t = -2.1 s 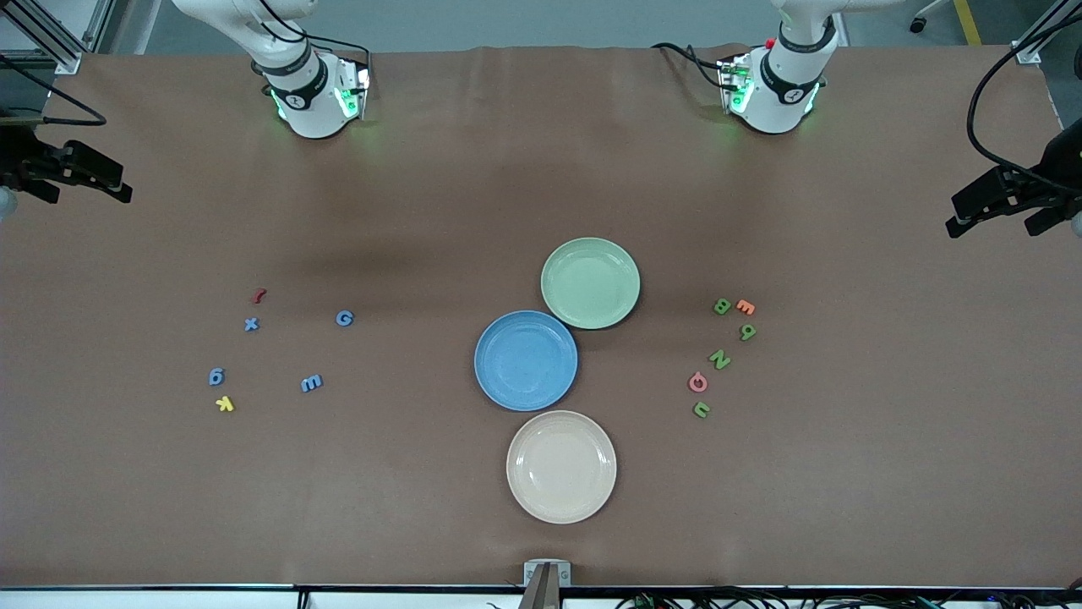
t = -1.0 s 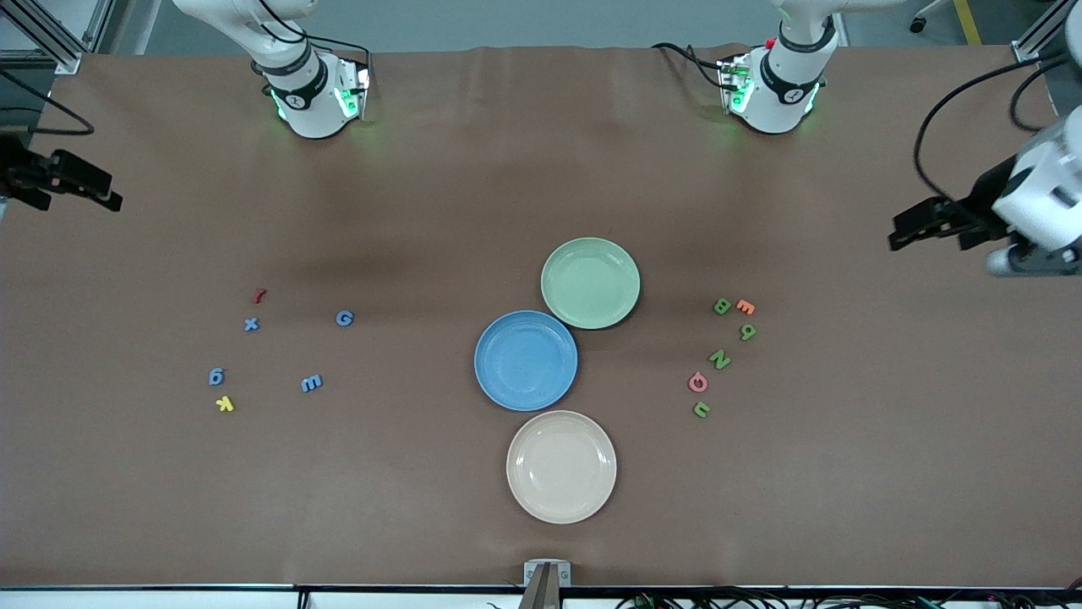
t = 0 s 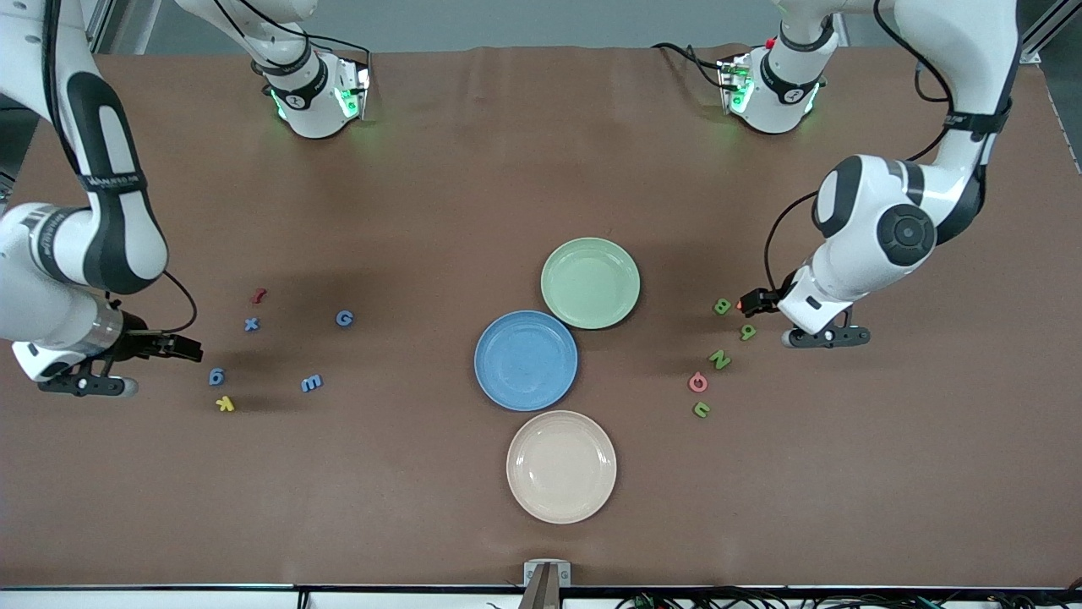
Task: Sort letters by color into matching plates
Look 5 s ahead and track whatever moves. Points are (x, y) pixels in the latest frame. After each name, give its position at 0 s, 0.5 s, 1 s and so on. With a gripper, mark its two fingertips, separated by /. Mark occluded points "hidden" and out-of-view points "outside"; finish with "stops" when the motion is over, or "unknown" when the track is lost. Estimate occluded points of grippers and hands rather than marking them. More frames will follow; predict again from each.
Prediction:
green letter p: (747, 332) (747, 332) hidden hidden hidden hidden hidden hidden hidden hidden (593, 283)
robot's left gripper: (749, 313)/(795, 312) (736, 329)/(781, 328) (727, 333)/(769, 333) (729, 335)/(764, 335) (735, 337)/(756, 336) (739, 338)/(753, 338) (726, 326)/(741, 325) (645, 293)/(660, 290) (599, 275)/(613, 272) (588, 278)/(611, 272) (609, 291)/(634, 284)
robot's right gripper: (149, 354)/(197, 357) (167, 372)/(213, 371) (192, 373)/(229, 371) (201, 374)/(226, 373) (207, 375)/(229, 374) (212, 377)/(224, 377) (211, 372)/(224, 373) (348, 347)/(360, 351) (462, 342)/(473, 349) (493, 359)/(504, 366) (498, 358)/(508, 365)

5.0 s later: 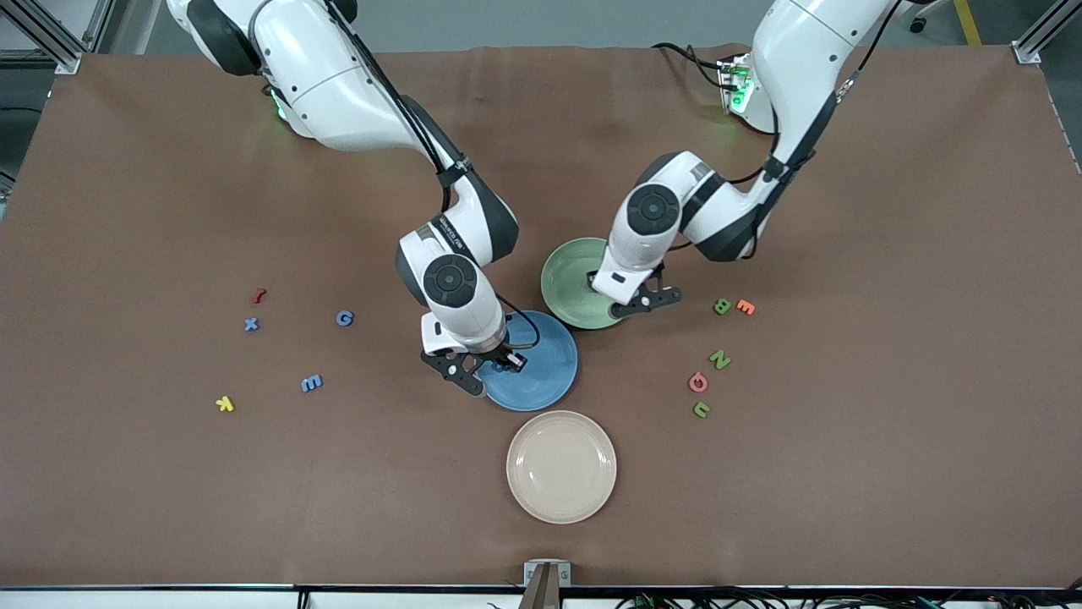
robot's left gripper: (604, 289)/(629, 282) (657, 300)/(683, 296) (690, 310)/(716, 308) (703, 312)/(729, 313) (710, 307)/(736, 309) (710, 306)/(736, 307) (710, 306)/(735, 307) (706, 308)/(727, 309) (705, 308)/(720, 309) (669, 295)/(682, 294) (616, 280)/(629, 278)
robot's right gripper: (497, 358)/(508, 365) (487, 355)/(513, 371) (440, 371)/(479, 394) (330, 407)/(376, 415) (263, 404)/(310, 397) (284, 392)/(327, 380) (287, 389)/(330, 378) (291, 386)/(333, 375) (293, 385)/(332, 374) (297, 385)/(330, 375) (304, 385)/(325, 379)

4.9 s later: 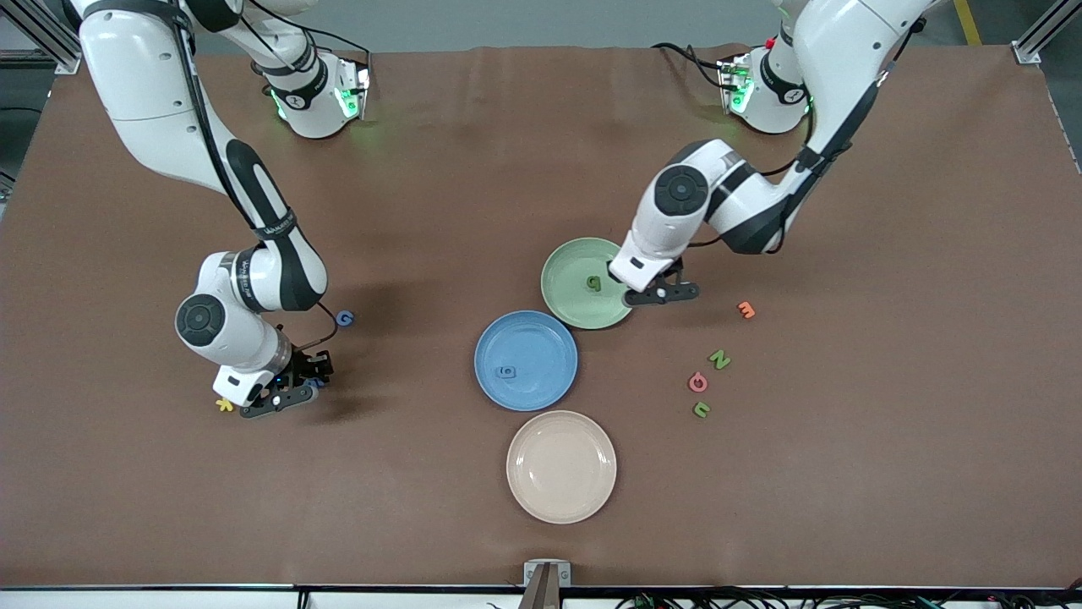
blue letter m: (311, 384) (311, 384) (311, 382) hidden hidden hidden hidden (543, 352) stops
robot's left gripper: (628, 283)/(641, 282) (597, 276)/(614, 274) (608, 286)/(635, 282) (658, 313)/(692, 313) (699, 332)/(741, 333) (698, 349)/(739, 352) (699, 358)/(739, 362) (702, 360)/(733, 363) (708, 363)/(730, 365) (711, 365)/(732, 367) (671, 338)/(692, 338)
robot's right gripper: (303, 385)/(326, 378) (304, 385)/(322, 380) (306, 378)/(324, 375) (389, 370)/(409, 373) (493, 345)/(510, 353) (538, 338)/(554, 347) (538, 339)/(554, 348) (526, 337)/(560, 357) (464, 335)/(505, 356) (346, 358)/(394, 375) (318, 381)/(362, 392)

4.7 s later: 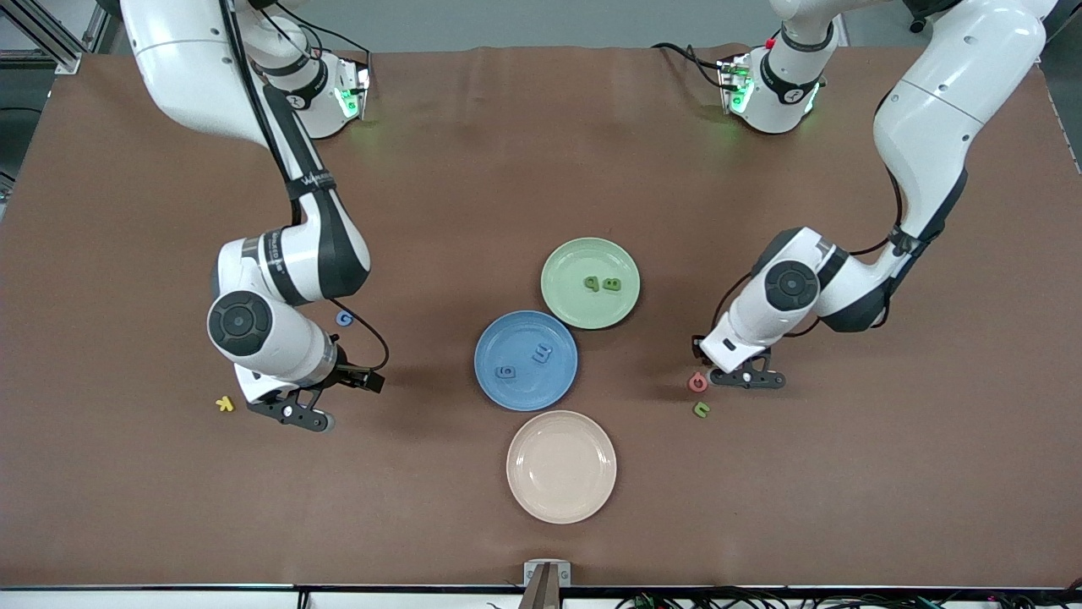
blue letter C: (345, 318) hidden hidden hidden hidden (345, 318) (343, 318) (339, 316) (355, 315) (427, 309) hidden
robot's left gripper: (704, 360)/(725, 361) (632, 313)/(653, 312) (578, 266)/(598, 265) (573, 266)/(605, 263) (595, 289)/(633, 286) (642, 336)/(681, 333) (683, 372)/(723, 369) (696, 388)/(736, 384) (691, 397)/(730, 393) (684, 409)/(722, 404) (682, 413)/(714, 409)
robot's right gripper: (326, 372)/(372, 386) (311, 367)/(353, 376) (317, 330)/(357, 338) (319, 305)/(359, 312) (321, 310)/(360, 317) (323, 311)/(359, 317) (328, 313)/(355, 318) (329, 314)/(345, 317) (349, 311)/(363, 314) (427, 301)/(441, 309) (481, 306)/(493, 317)

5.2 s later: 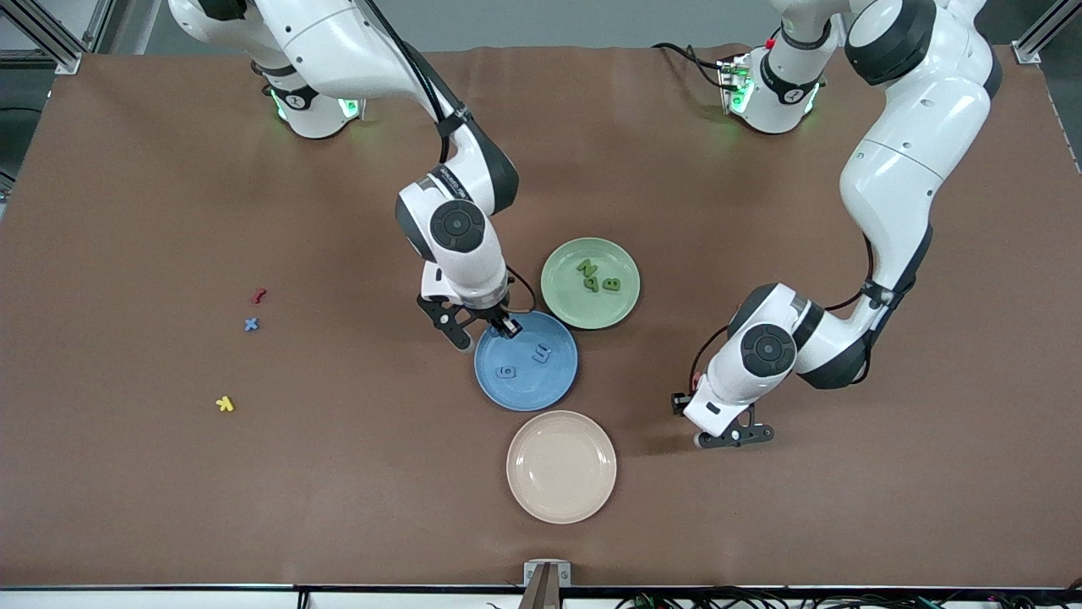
robot's left gripper: (683, 412)/(712, 409) (690, 414)/(709, 411) (694, 416)/(709, 414) (667, 379)/(682, 376) (608, 305)/(623, 302) (591, 264)/(606, 261) (586, 258)/(601, 255) (581, 262)/(606, 258) (583, 265)/(608, 261) (582, 295)/(626, 285) (600, 309)/(645, 298)
robot's right gripper: (493, 320)/(505, 332) (502, 326)/(512, 338) (509, 324)/(519, 336) (505, 319)/(525, 344) (491, 316)/(520, 347) (440, 308)/(476, 334) (368, 287)/(408, 307) (301, 289)/(344, 302) (228, 298)/(272, 304) (207, 314)/(251, 316) (224, 318)/(265, 319)

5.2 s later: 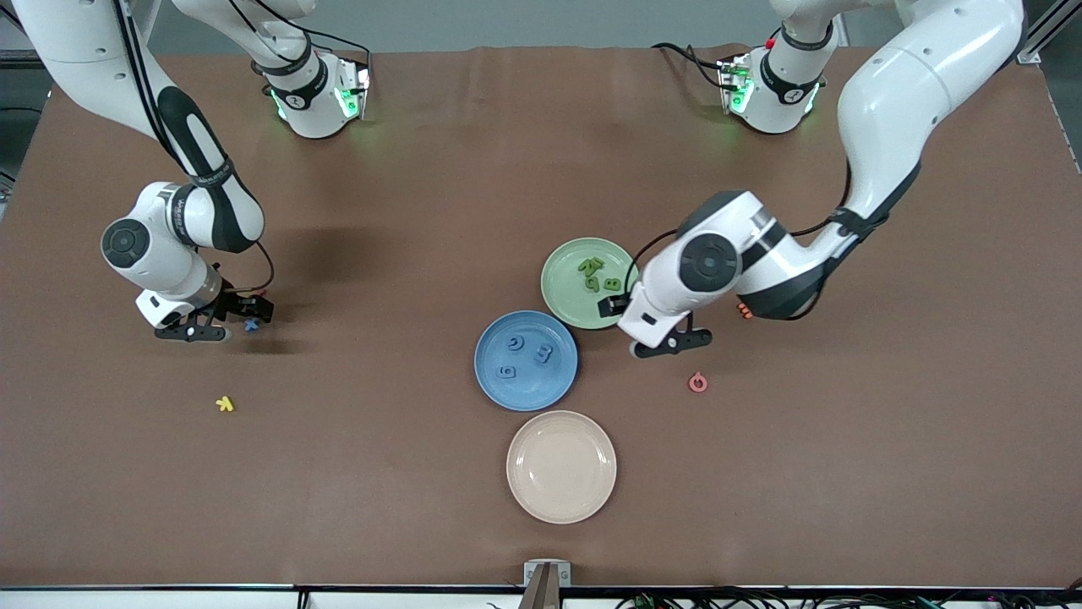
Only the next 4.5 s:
blue letter x: (252, 323) (252, 323) (252, 323) (248, 326) (276, 325) hidden hidden hidden hidden (534, 394)
robot's left gripper: (610, 310)/(656, 301) (662, 312)/(709, 309) (733, 296)/(782, 298) (820, 298)/(872, 293) (903, 286)/(961, 281) (960, 267)/(1026, 265) (950, 265)/(1017, 264) (942, 264)/(1009, 264) stops
robot's right gripper: (225, 317)/(267, 319) (233, 320)/(267, 321) (239, 323)/(260, 323) (242, 324)/(254, 324) (258, 320)/(269, 321) (353, 317)/(363, 322) (450, 333)/(458, 341) (498, 367)/(505, 377) (527, 378)/(533, 387) (534, 367)/(545, 383)

